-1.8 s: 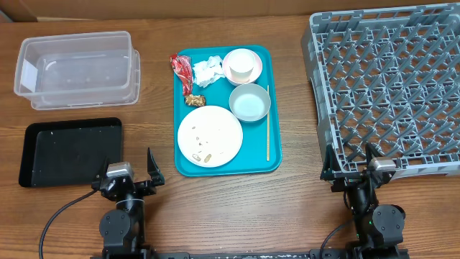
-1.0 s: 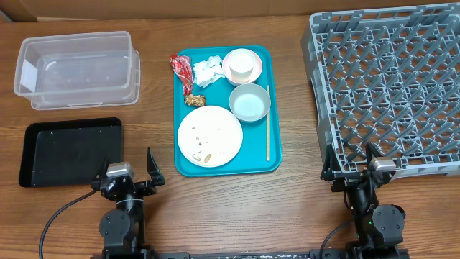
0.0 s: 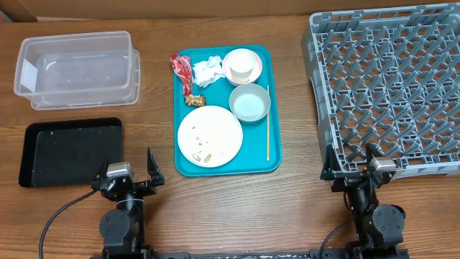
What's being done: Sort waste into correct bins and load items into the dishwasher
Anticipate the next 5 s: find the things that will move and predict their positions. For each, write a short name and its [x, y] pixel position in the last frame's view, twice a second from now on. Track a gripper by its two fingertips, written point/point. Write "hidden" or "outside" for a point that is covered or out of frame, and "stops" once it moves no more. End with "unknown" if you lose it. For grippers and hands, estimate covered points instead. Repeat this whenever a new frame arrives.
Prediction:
robot's left gripper: [109, 156]/[148, 149] [109, 156]/[148, 149] [164, 156]/[186, 159] [187, 166]/[201, 185] [169, 162]/[197, 159] [202, 171]/[238, 176] [217, 157]/[255, 164] [226, 149]/[249, 153] [233, 144]/[251, 146] [234, 147]/[248, 149] [237, 147]/[245, 148]

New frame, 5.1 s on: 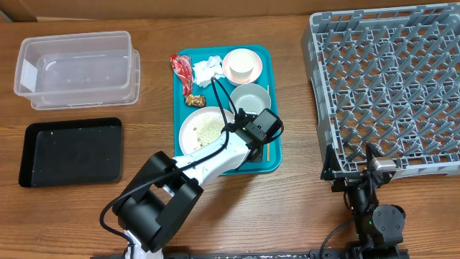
large white plate: [211, 137] [210, 140] [209, 141] [206, 142] [201, 143] [194, 135] [172, 132] [138, 133] [103, 134] [93, 136] [90, 138]
robot's left gripper: [237, 148]/[244, 148] [240, 145]/[241, 145] [240, 145]/[240, 145] [239, 144]/[239, 144] [234, 144]/[234, 144] [226, 135]/[226, 135] [208, 128]/[209, 128] [163, 121]/[163, 121] [136, 113]/[136, 113] [114, 111]/[114, 111] [109, 110]/[109, 110]

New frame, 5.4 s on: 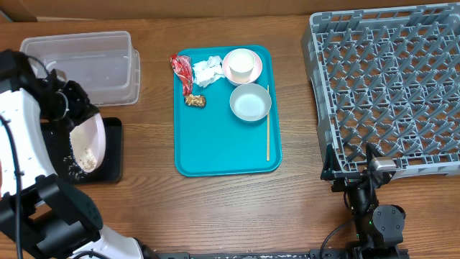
large white plate: [88, 140] [87, 137] [87, 135] [87, 131] [88, 124] [86, 123] [83, 124] [89, 131] [126, 127] [177, 129] [201, 139]
robot's left gripper: [98, 111]/[98, 110] [91, 107]/[91, 107] [82, 109]/[82, 109] [84, 104]/[84, 104] [85, 101]/[85, 101] [75, 105]/[75, 105] [76, 103]/[76, 103] [80, 107]/[80, 107] [117, 105]/[117, 105] [199, 119]/[199, 119] [232, 135]/[232, 135]

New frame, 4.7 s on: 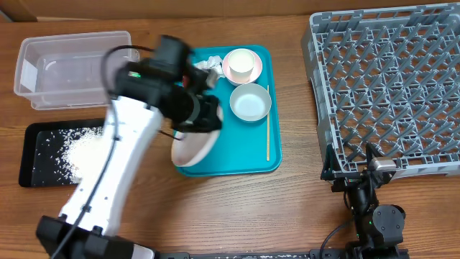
large white plate: [197, 134] [203, 141] [207, 139] stops
robot's left gripper: [222, 127]/[222, 127] [233, 137]/[234, 137] [240, 134]/[240, 134] [239, 136]/[241, 136] [239, 136]/[241, 135] [225, 130]/[226, 130] [194, 119]/[221, 116] [183, 115]/[224, 107] [170, 103]/[206, 91] [182, 98]/[215, 90] [177, 107]/[207, 97]

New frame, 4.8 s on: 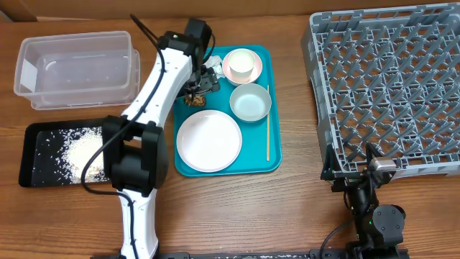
brown food scrap: [195, 101] [195, 101] [195, 101] [195, 101] [196, 102] [197, 102] [195, 103] hidden hidden [60, 132] [69, 143]
robot's left gripper: [176, 101]/[207, 91] [182, 105]/[211, 94] [183, 105]/[212, 94] [184, 110]/[211, 99] [186, 107]/[207, 99] [188, 106]/[205, 100] [186, 104]/[201, 98] [168, 105]/[185, 97] [109, 118]/[124, 105] [58, 141]/[71, 125] [66, 156]/[78, 141]

